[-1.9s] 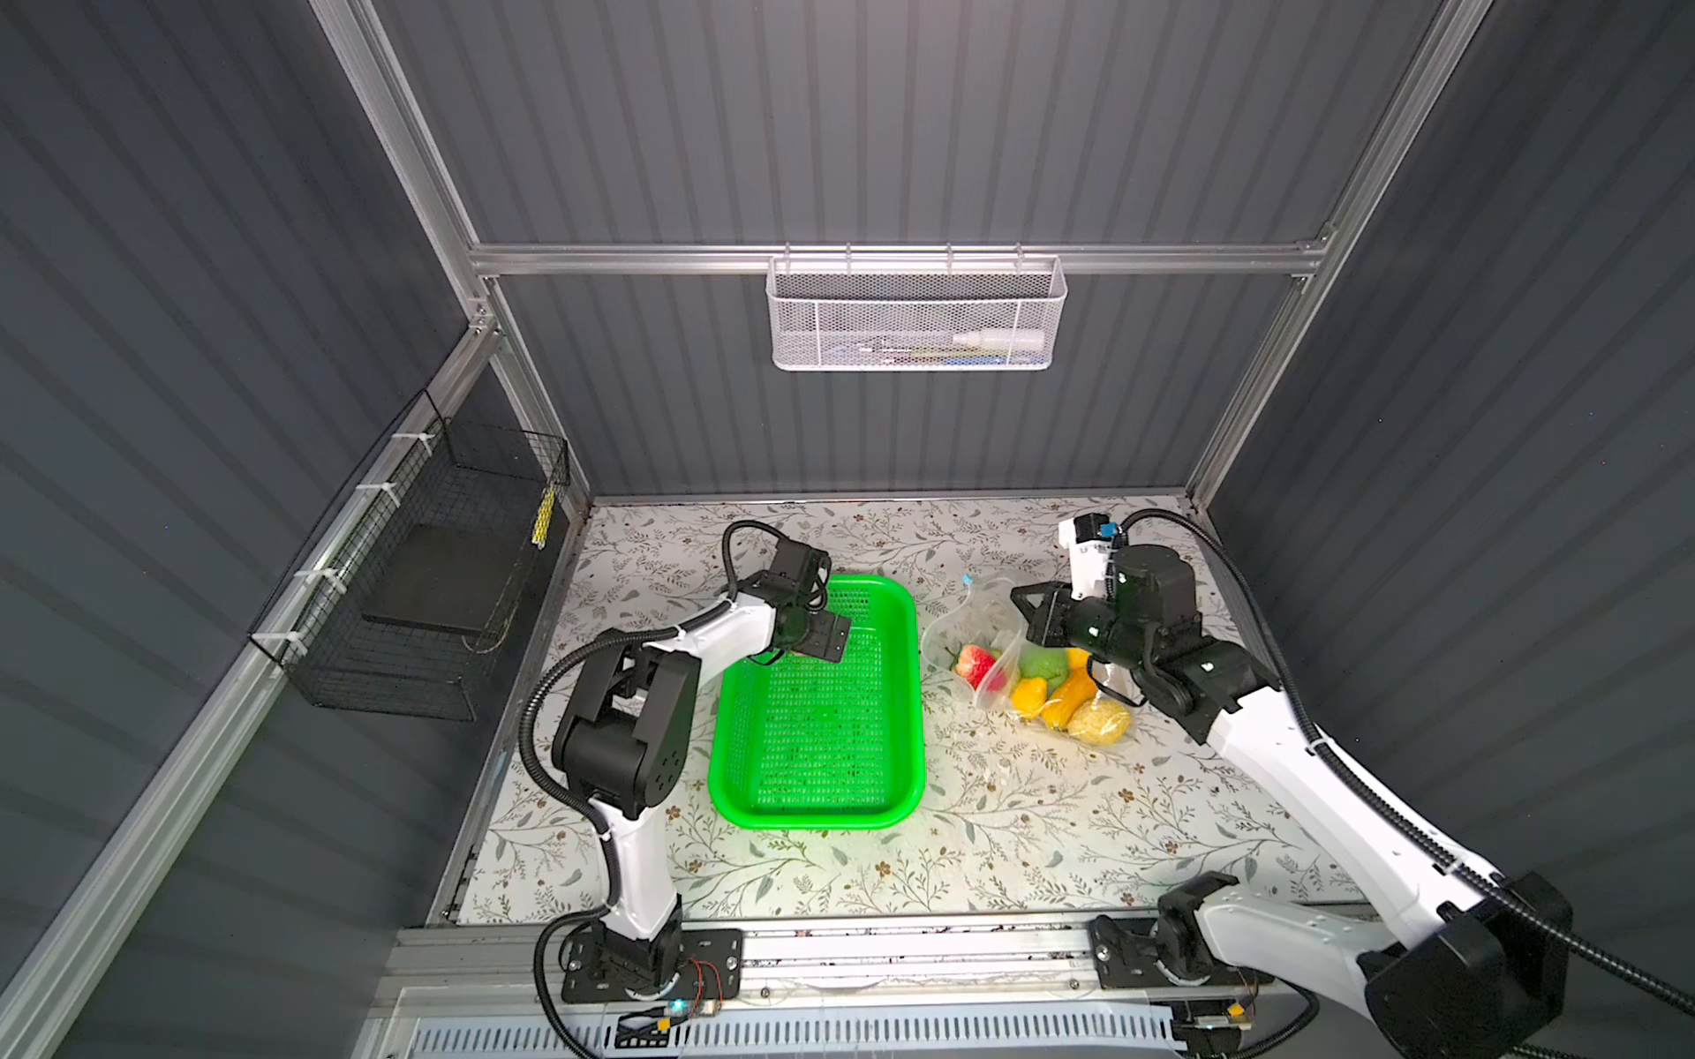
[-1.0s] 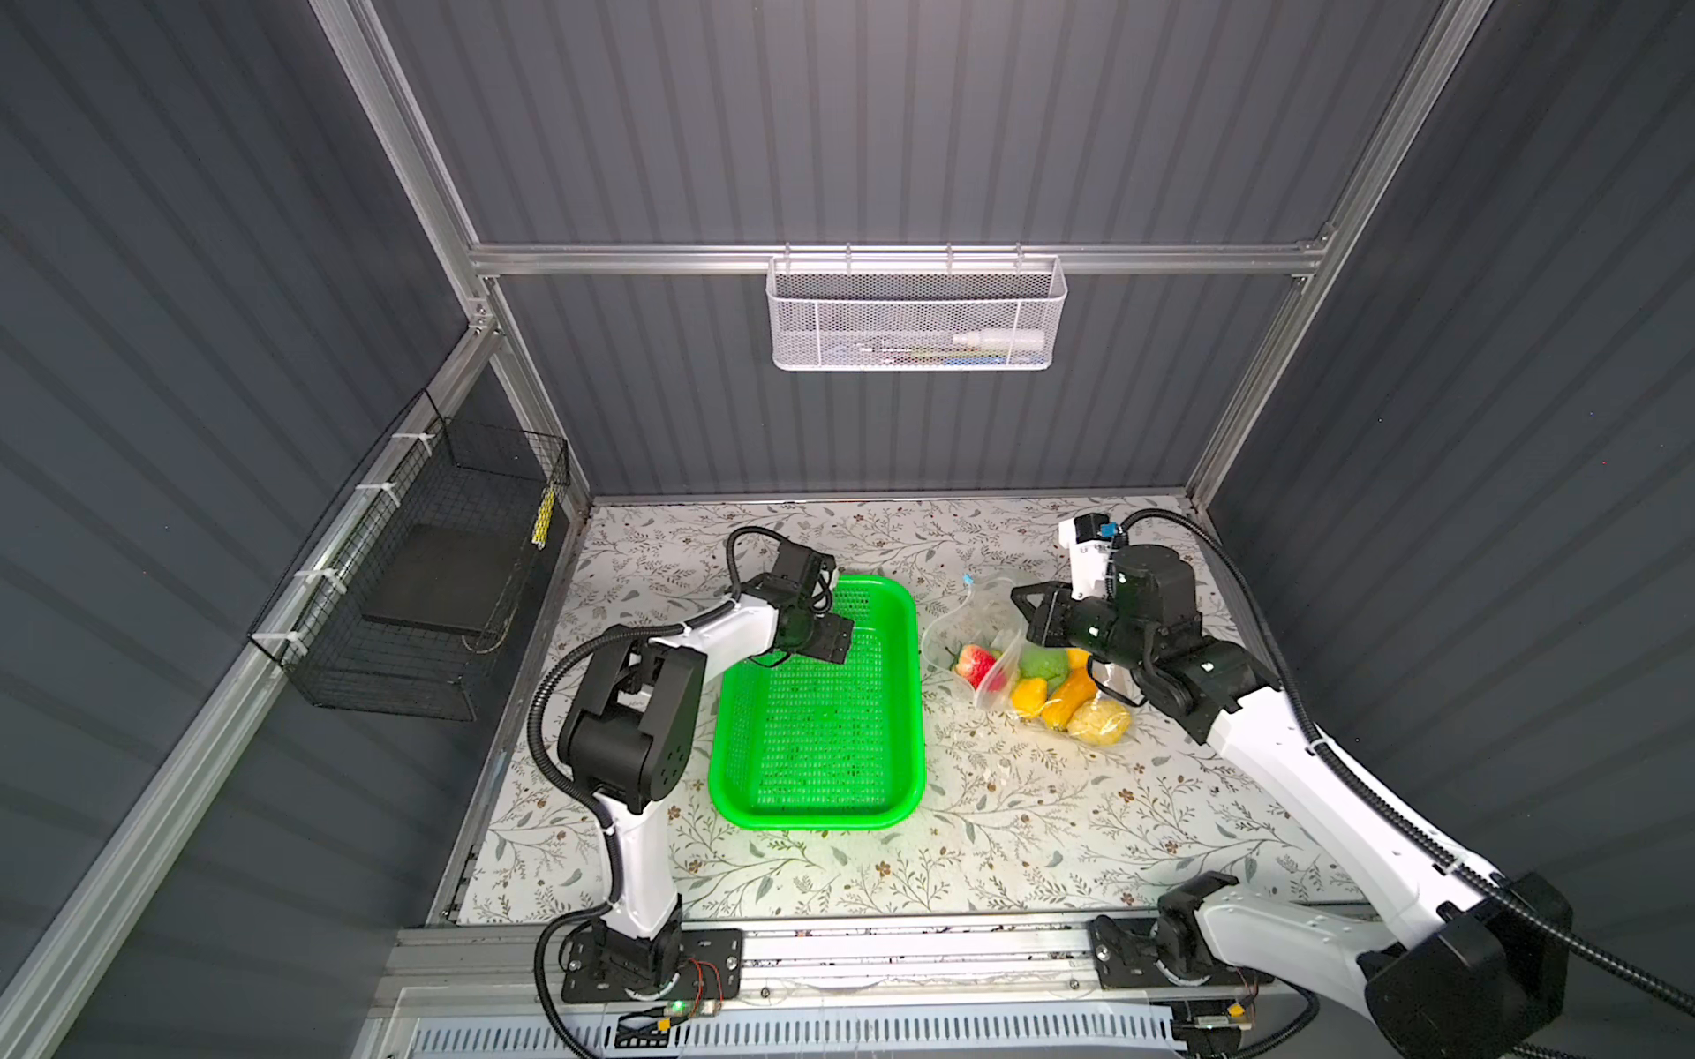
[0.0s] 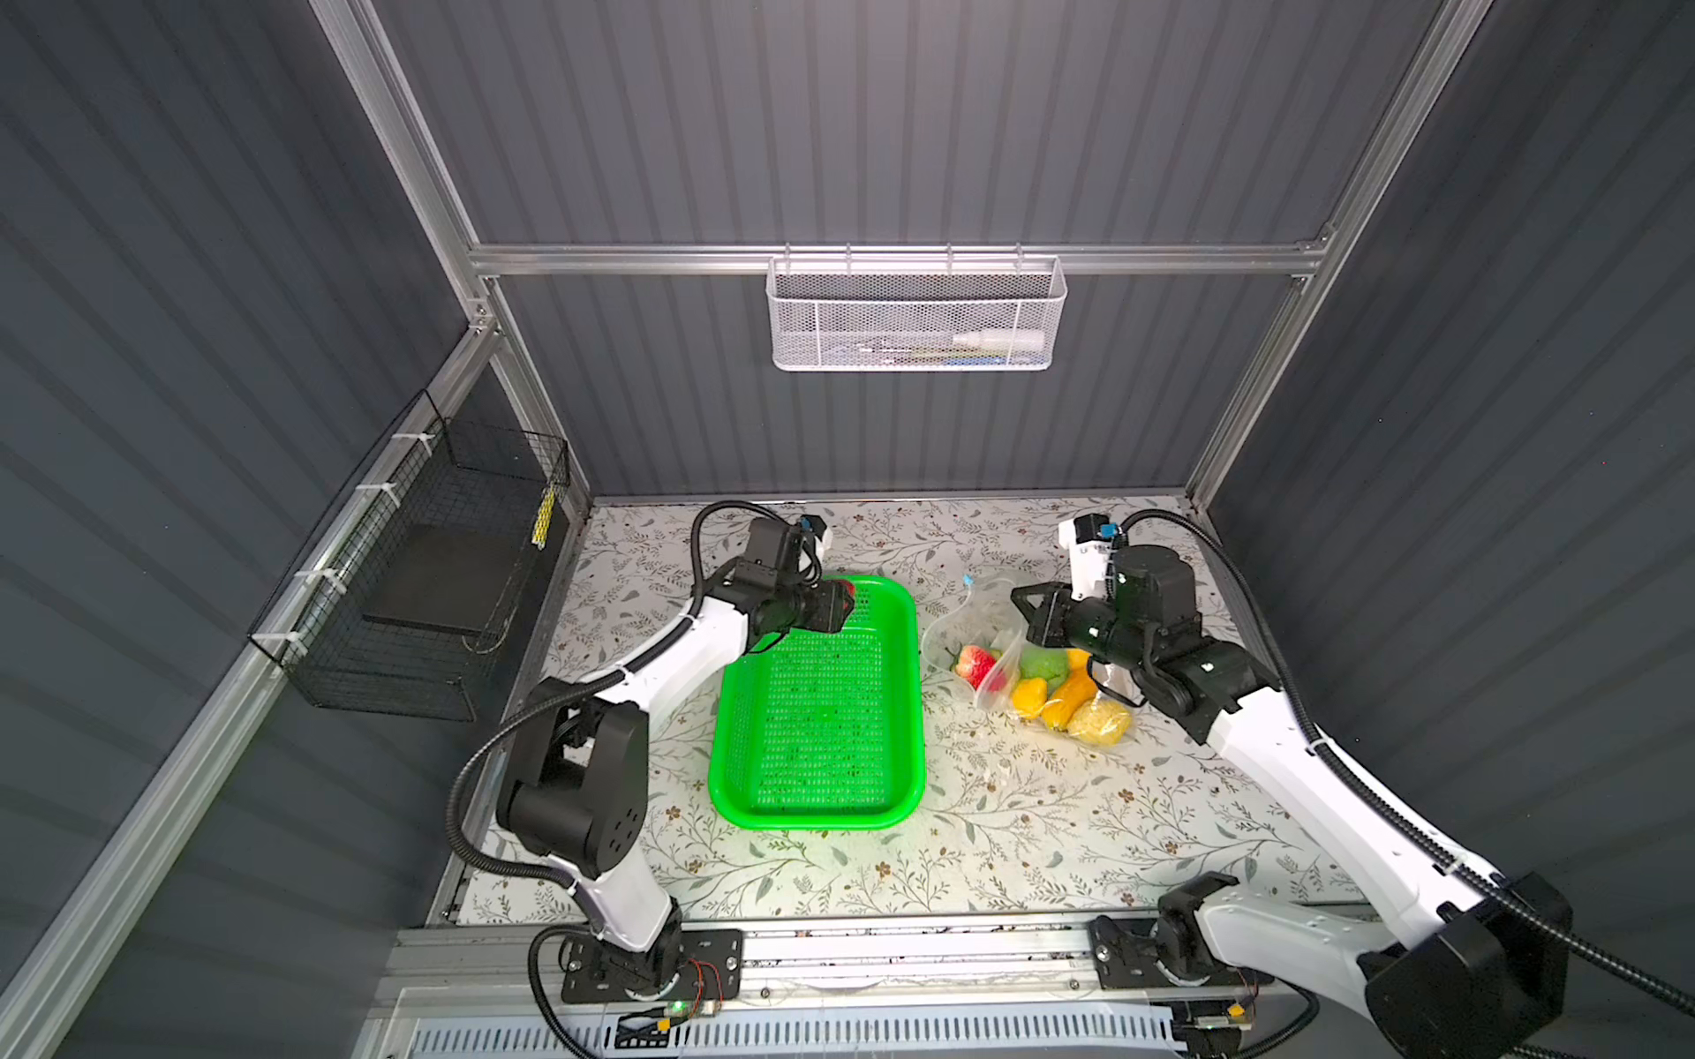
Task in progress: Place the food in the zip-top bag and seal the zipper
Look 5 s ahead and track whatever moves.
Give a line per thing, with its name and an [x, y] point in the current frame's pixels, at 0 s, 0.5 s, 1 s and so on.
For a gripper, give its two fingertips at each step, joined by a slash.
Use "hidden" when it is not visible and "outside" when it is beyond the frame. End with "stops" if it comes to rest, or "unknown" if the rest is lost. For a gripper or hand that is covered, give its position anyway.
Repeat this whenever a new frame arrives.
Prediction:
red apple: [845, 601] [924, 588] [977, 600] [998, 621] hidden [1043, 662] [1043, 662] [1043, 662] [1043, 662] [1053, 656] hidden
clear zip-top bag with toy food: [1033, 667] [1033, 667] [1033, 667] [1038, 667] [1043, 667] [1043, 667] [1043, 667] [1043, 667] [1041, 665] [1041, 655] [986, 625]
robot's left gripper: [820, 601]/[853, 606] [911, 581]/[938, 587] [964, 600]/[992, 610] [994, 617]/[1024, 628] [993, 624]/[1026, 635] [985, 621]/[1030, 636] [908, 571]/[961, 580] [917, 615]/[952, 630] [950, 608]/[967, 617] [966, 619]/[967, 619] [978, 558]/[979, 559]

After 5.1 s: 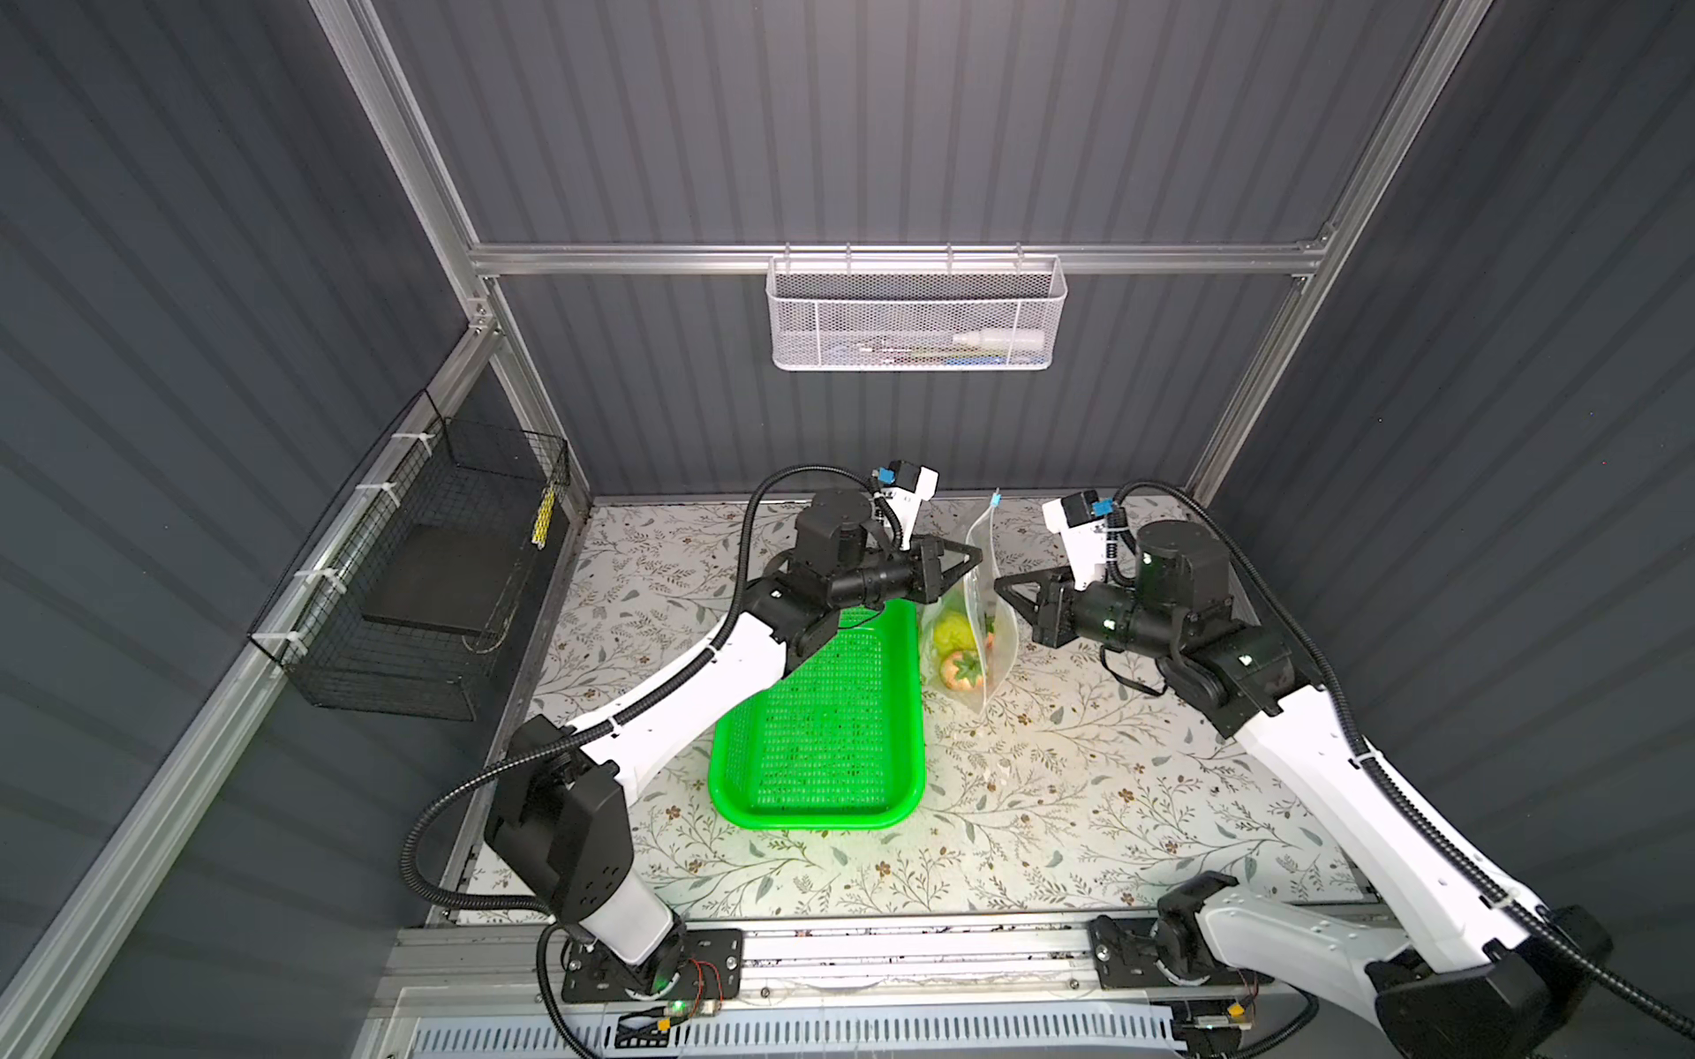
clear zip-top bag with toy food: [969, 617] [967, 612] [962, 606] [964, 604] [964, 606] [979, 617] [980, 651] stops
robot's left gripper: [981, 557]/[982, 557] [977, 551]/[977, 551] [970, 546]/[971, 546] [966, 547]/[967, 546] [904, 530]/[951, 522] [882, 509]/[922, 525] [923, 539]/[941, 567] [948, 539]/[949, 542] [963, 552]/[964, 553] [975, 566]/[976, 566] [974, 564]/[975, 565]
robot's right gripper: [994, 583]/[994, 583] [972, 598]/[997, 588] [948, 595]/[982, 581] [965, 588]/[971, 585] [971, 584]/[971, 584] [1005, 584]/[1005, 584] [990, 615]/[990, 615] [988, 615]/[988, 615] [992, 598]/[1026, 561] [943, 542]/[972, 515] [957, 543]/[977, 526]

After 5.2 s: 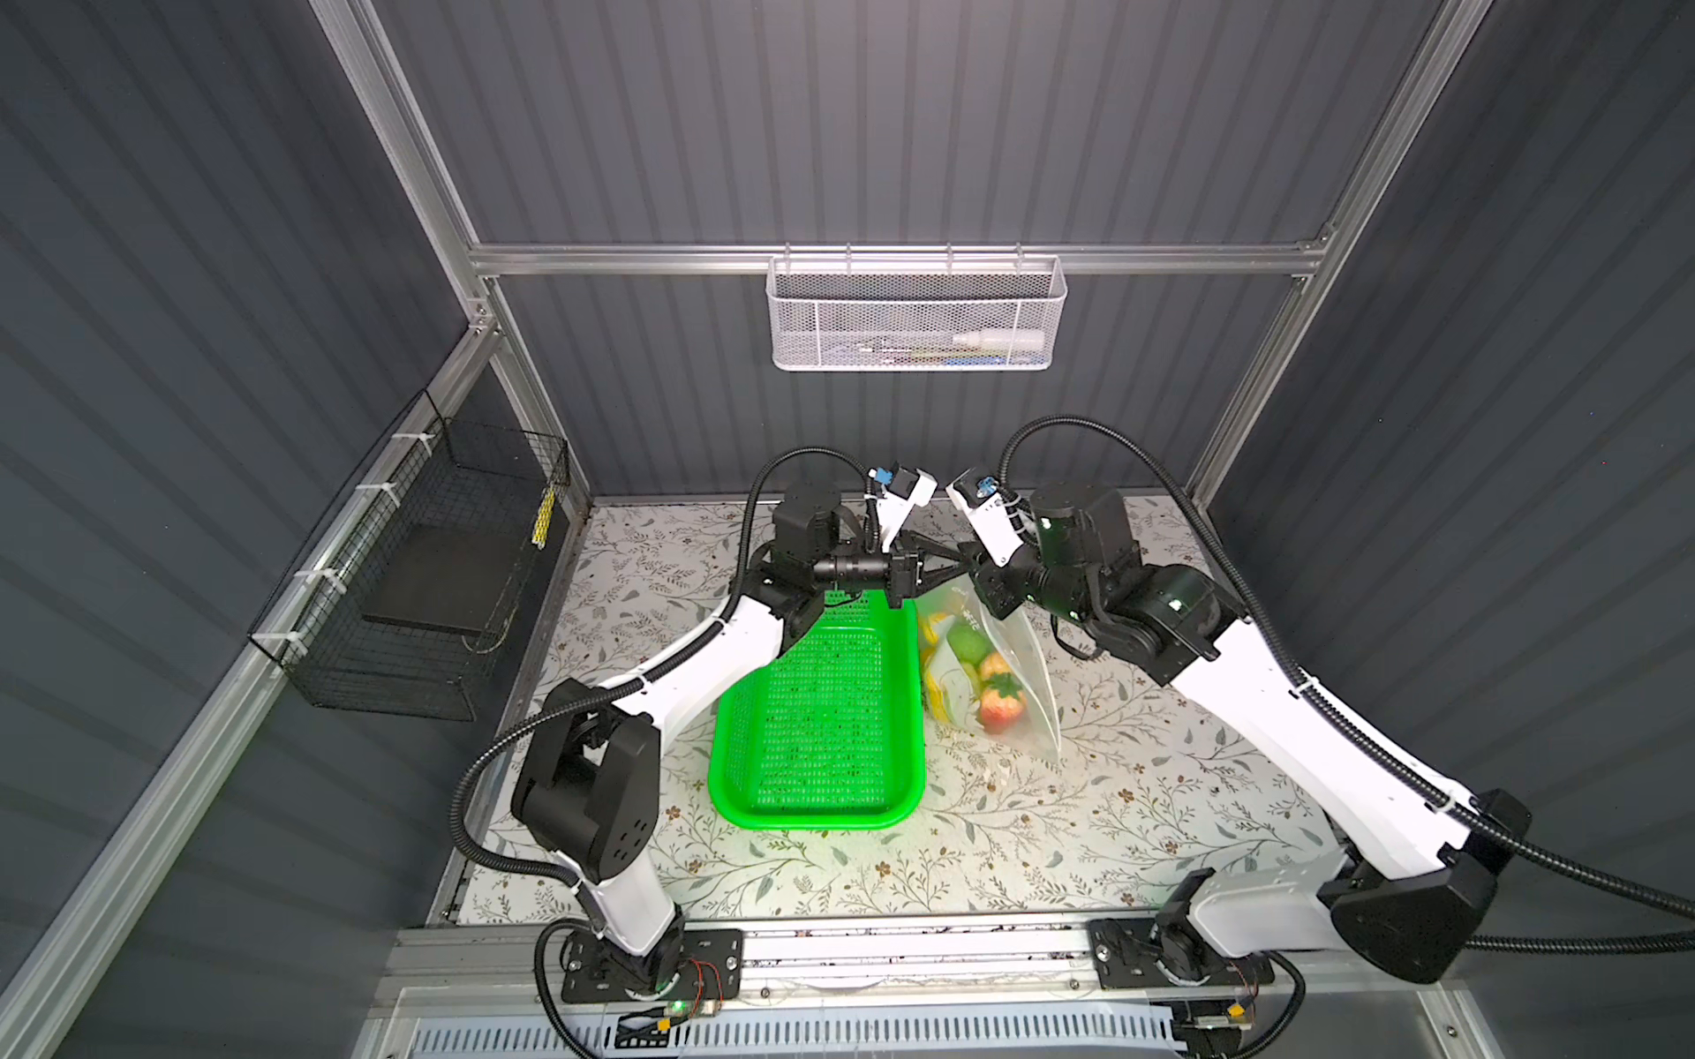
robot's left gripper: [974, 564]/[974, 565] [974, 564]/[974, 564] [978, 569]/[979, 570] [976, 573]/[976, 573] [975, 574]/[975, 574] [971, 575]/[972, 575] [948, 542]/[948, 542] [949, 539]/[950, 540] [950, 539]/[950, 539] [952, 531]/[961, 540] [964, 526]/[966, 531]
robot's right gripper: [959, 544]/[972, 533] [967, 544]/[970, 541] [978, 556]/[981, 553] [979, 564]/[982, 562] [980, 567]/[983, 565] [978, 572]/[981, 569] [959, 581]/[1011, 540] [938, 582]/[986, 543] [971, 556]/[978, 550] [968, 566]/[968, 566] [980, 569]/[980, 569]

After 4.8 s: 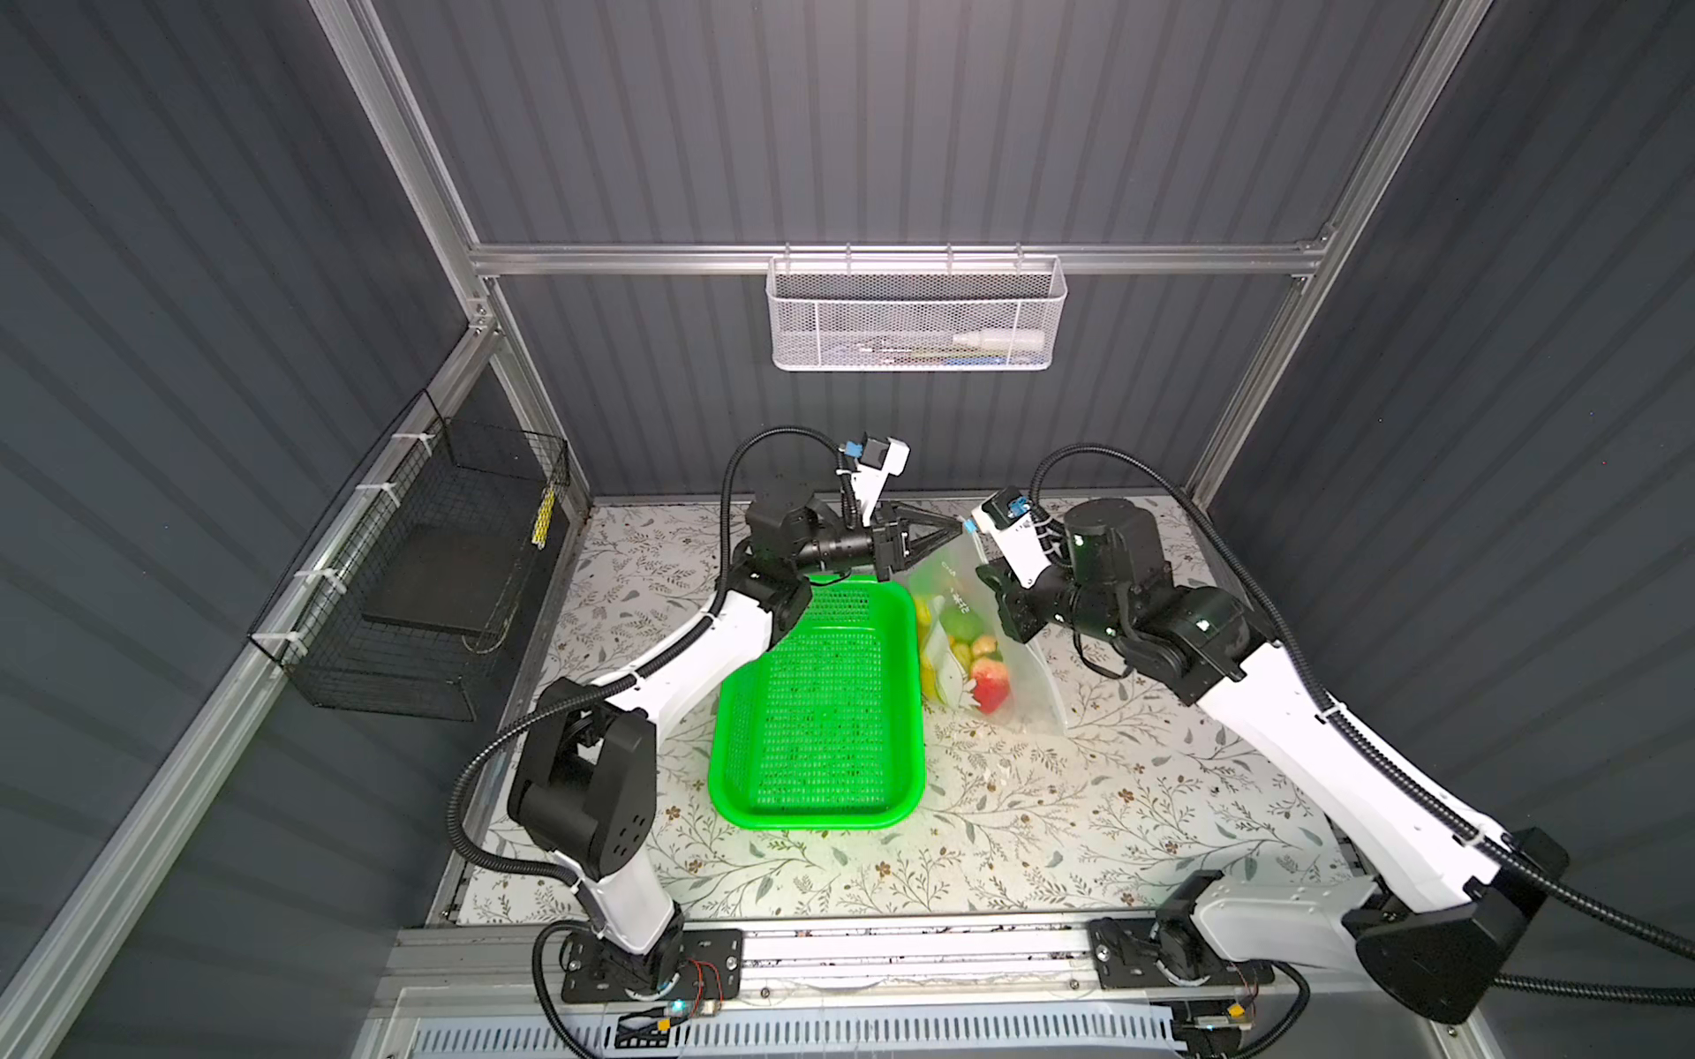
robot's left gripper: [960, 526]/[962, 529] [974, 517]/[976, 540] [981, 521]/[977, 546] [992, 532]/[989, 554] [1001, 543]/[1000, 543] stops
robot's right gripper: [977, 568]/[977, 568] [985, 572]/[985, 572] [1003, 569]/[1003, 568] [1003, 568]/[1004, 568] [1004, 562]/[1004, 562] [997, 567]/[1019, 545] [996, 531]/[1025, 506] [979, 526]/[999, 507] [975, 531]/[989, 516] [975, 535]/[988, 522] [980, 533]/[984, 529]

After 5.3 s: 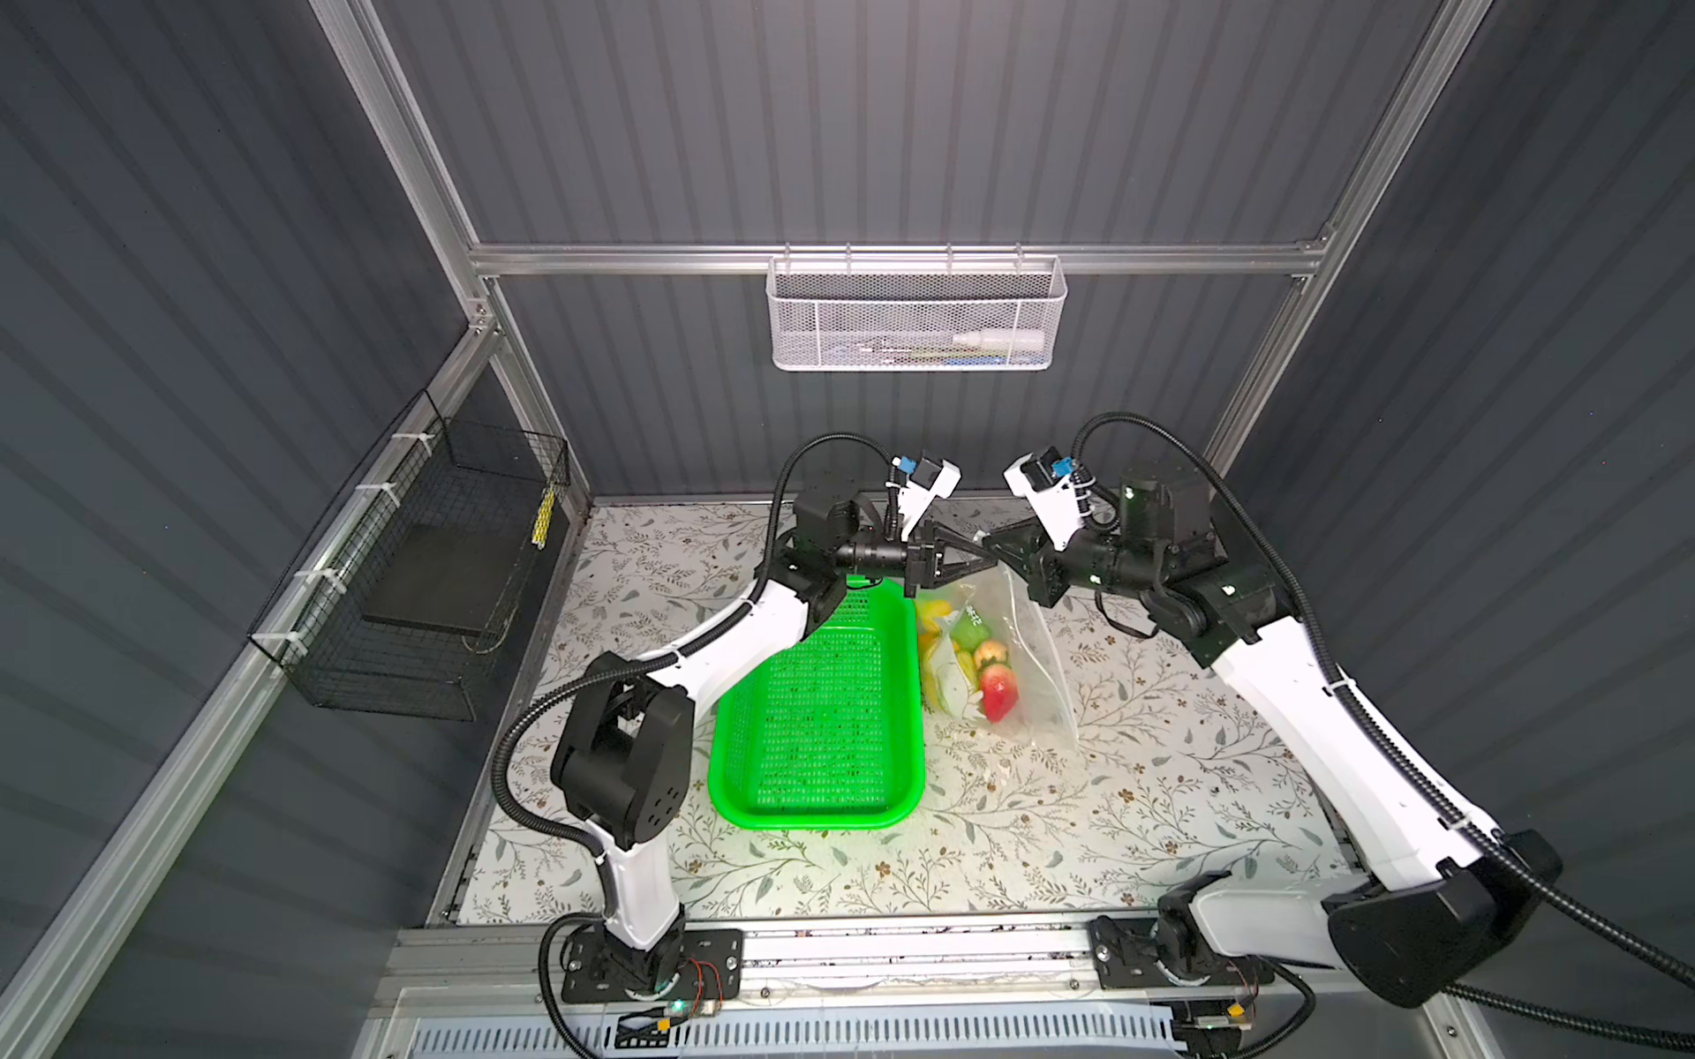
red apple: [999, 694] [999, 696] [995, 683] [992, 669] [990, 653] [988, 638] [994, 621] [997, 626] [1001, 625] [1001, 651] [1001, 678]
clear zip-top bag with toy food: [996, 651] [999, 659] [990, 634] [982, 615] [973, 604] [964, 593] [974, 580] [980, 580] [982, 586] [990, 605] [999, 624]
robot's left gripper: [993, 556]/[993, 557] [998, 563]/[998, 564] [992, 561]/[992, 561] [945, 508]/[945, 508] [938, 496]/[938, 497] [938, 496]/[938, 496] [953, 499]/[953, 500] [960, 505]/[961, 505] [940, 504]/[965, 518] [806, 514]/[855, 512] [716, 560]/[773, 541]
robot's right gripper: [984, 541]/[986, 537] [996, 558]/[999, 555] [1003, 564]/[1006, 561] [1024, 602]/[1027, 600] [1042, 635]/[1047, 633] [1048, 647]/[1053, 644] [1025, 611]/[1074, 586] [1000, 574]/[1029, 554] [1009, 561]/[1009, 561] [1001, 561]/[1001, 561] [1021, 614]/[1021, 614]

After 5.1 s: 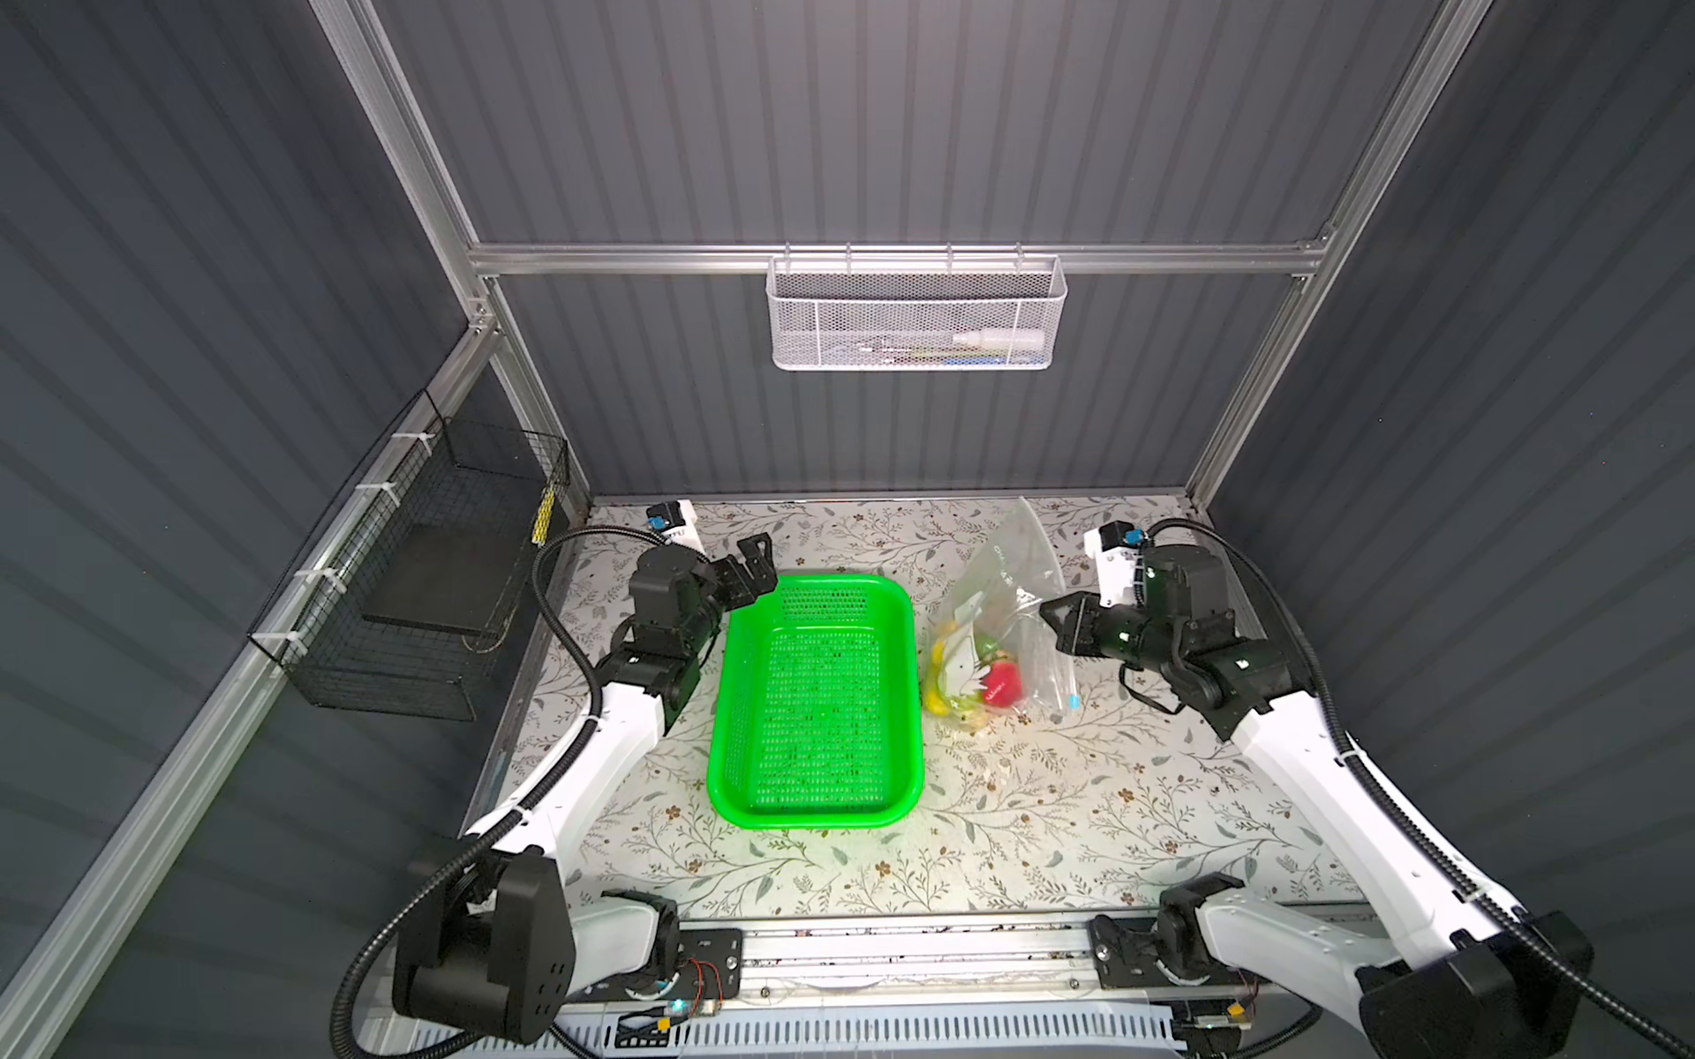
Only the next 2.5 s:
red apple: [1001, 683] [1031, 695] [1061, 707] [1077, 706] [1084, 696] [1091, 686]
clear zip-top bag with toy food: [1001, 627] [1015, 642] [1030, 656] [1039, 661] stops
robot's left gripper: [708, 559]/[766, 539] [633, 618]/[694, 588] [594, 673]/[656, 639] [589, 676]/[650, 643] [612, 670]/[675, 647] [640, 657]/[702, 644]
robot's right gripper: [1041, 607]/[1041, 607] [1088, 645]/[1093, 646] [1089, 636]/[1130, 642] [1097, 615]/[1163, 622] [1089, 628]/[1154, 629] [1103, 625]/[1168, 631]

